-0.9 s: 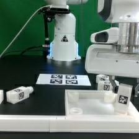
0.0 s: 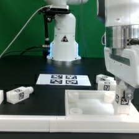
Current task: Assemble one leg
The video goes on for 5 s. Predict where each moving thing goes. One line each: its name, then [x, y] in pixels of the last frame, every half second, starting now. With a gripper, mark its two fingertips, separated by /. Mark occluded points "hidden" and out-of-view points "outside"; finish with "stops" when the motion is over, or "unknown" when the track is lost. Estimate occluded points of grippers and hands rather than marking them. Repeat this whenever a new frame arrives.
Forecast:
gripper: [123, 94]/[128, 97] [116, 91]/outside [112, 92]/[138, 94] [116, 95]/[133, 96] [119, 95]/[129, 97] [124, 95]/[128, 98] [120, 93]/[132, 99] [113, 93]/[138, 98] [113, 96]/outside [118, 96]/[131, 97] [119, 95]/[128, 98]

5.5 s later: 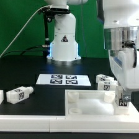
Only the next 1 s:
gripper: [123, 95]/[126, 99] [126, 96]/[125, 100] [126, 95]/[125, 100]

